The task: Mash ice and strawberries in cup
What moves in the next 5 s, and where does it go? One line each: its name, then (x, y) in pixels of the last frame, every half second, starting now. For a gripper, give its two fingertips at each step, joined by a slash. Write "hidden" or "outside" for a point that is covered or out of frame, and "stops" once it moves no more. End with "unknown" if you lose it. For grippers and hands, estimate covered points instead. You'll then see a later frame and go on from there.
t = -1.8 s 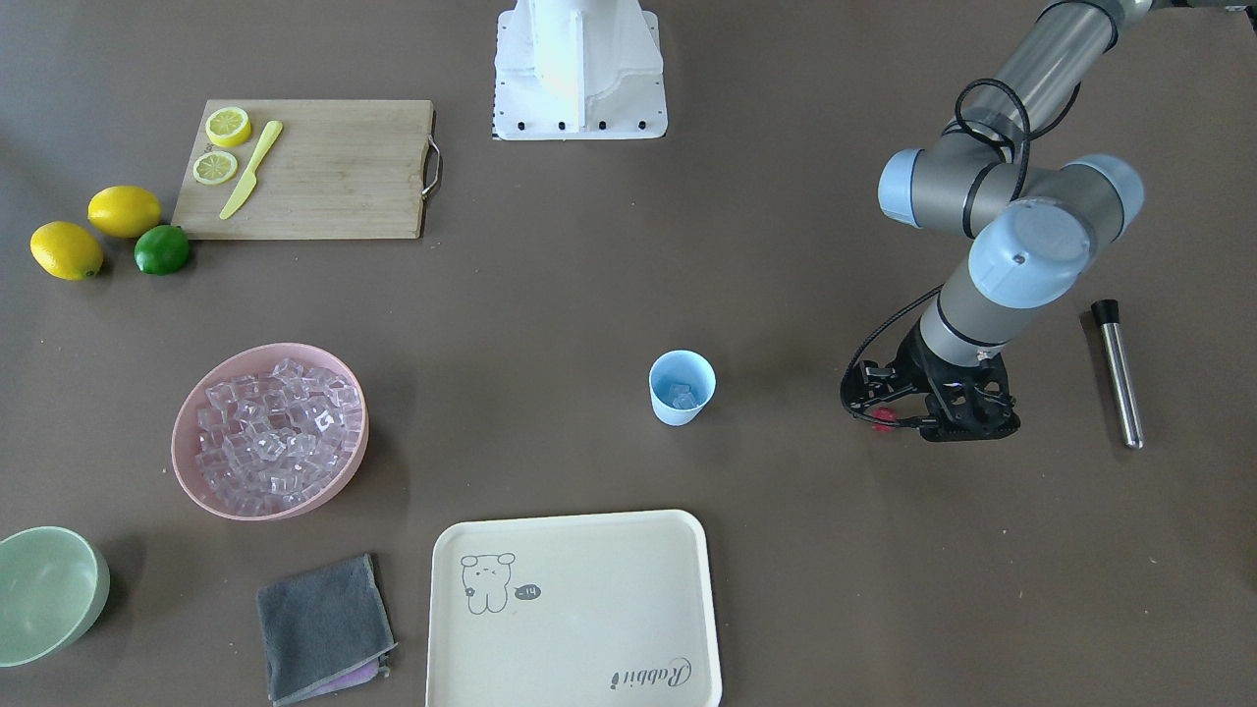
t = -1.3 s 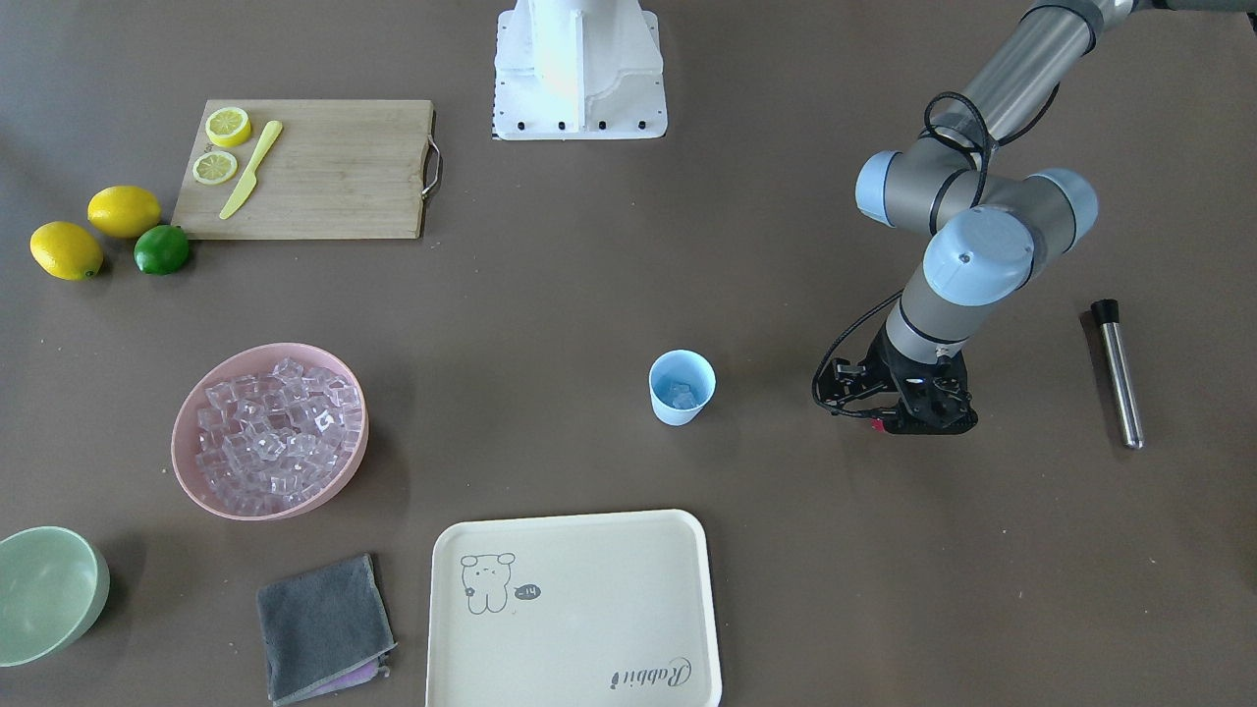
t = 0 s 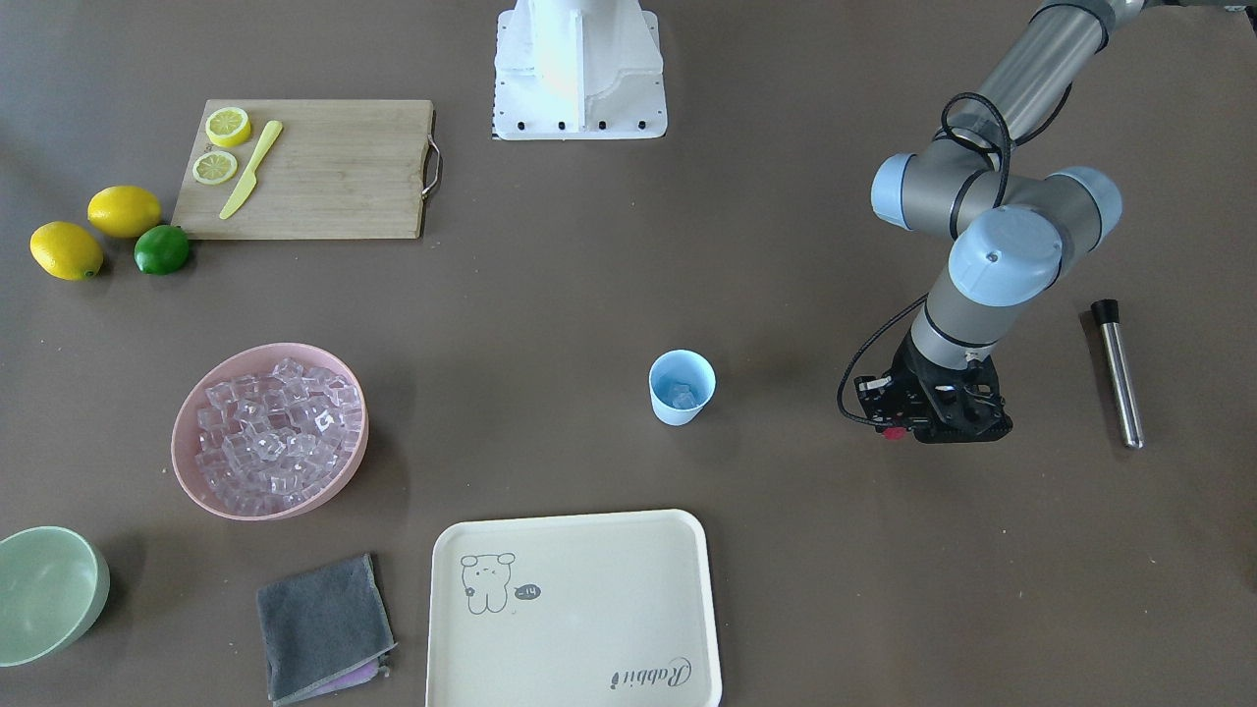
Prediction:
red strawberry: (896, 430) (846, 424) (798, 415) (751, 398) (715, 387) (698, 387) (682, 387) stops
robot's left gripper: (901, 426)/(878, 427) (876, 428)/(852, 432) (799, 407)/(776, 413) (761, 389)/(739, 396) (705, 379)/(684, 387) (704, 382)/(665, 397) (762, 364)/(700, 387) (954, 378)/(888, 391) (1160, 394)/(1092, 399) (1181, 396)/(1115, 400) (1149, 391)/(1090, 392)

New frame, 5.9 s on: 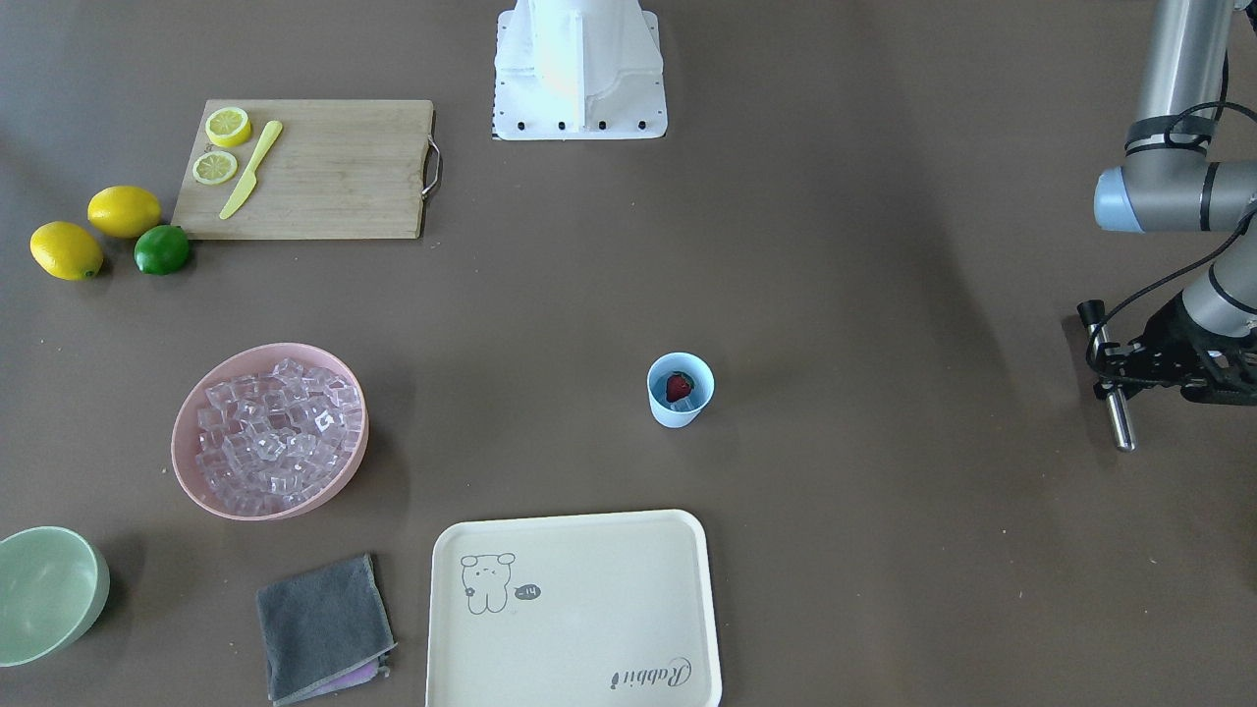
steel muddler with black tip: (1108, 375) (1073, 413) (1035, 449) (956, 424) (876, 399) (785, 385) (724, 384) (719, 385) (713, 387) (715, 391) (731, 403)
robot's left gripper: (1118, 395)/(1099, 394) (1101, 419)/(1080, 416) (1045, 478)/(1021, 474) (896, 486)/(871, 485) (880, 430)/(853, 434) (804, 384)/(776, 388) (744, 403)/(716, 407) (732, 411)/(707, 416) stops

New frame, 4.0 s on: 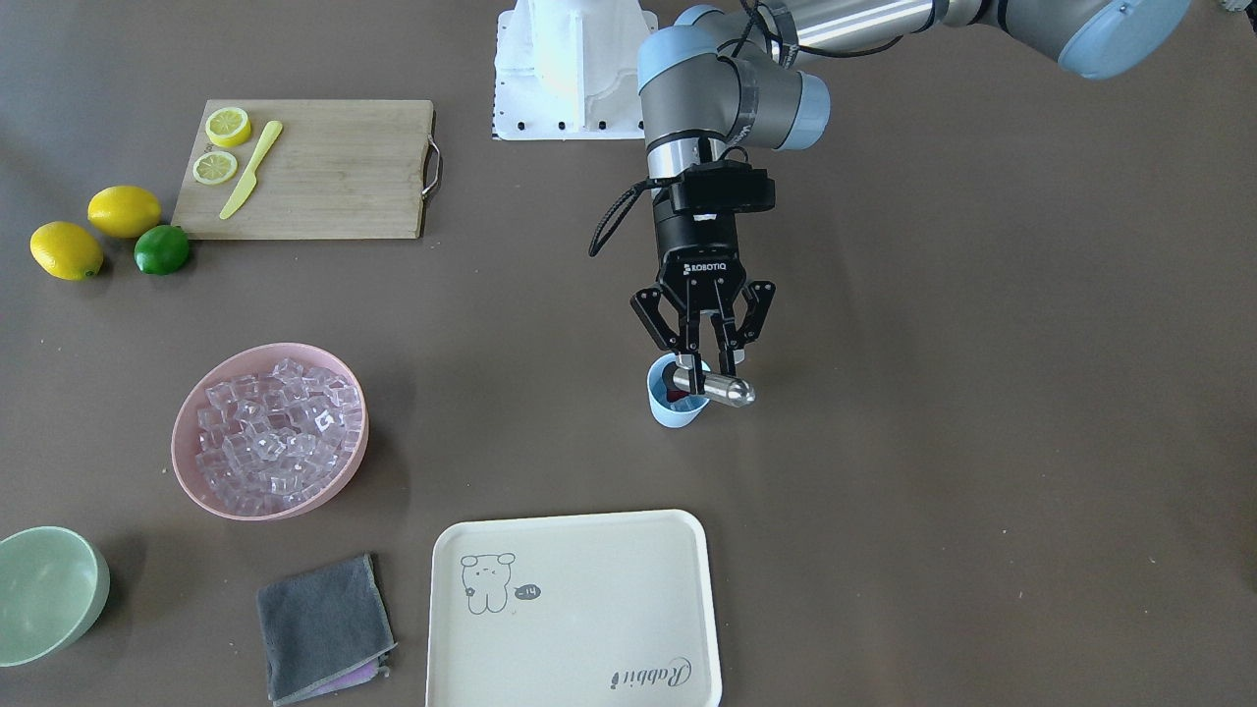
steel muddler with black tip: (713, 387) (715, 392) (737, 406) (814, 426) (942, 388) (1070, 350) (1141, 331) (1131, 339) (1121, 347) stops
robot's left gripper: (728, 397)/(701, 400) (734, 409)/(709, 412) (735, 407)/(710, 409) (838, 459)/(813, 462) (1021, 417)/(1000, 420) (1149, 345)/(1127, 345) (1161, 353)/(1132, 353) (1245, 351)/(1178, 353) outside outside outside

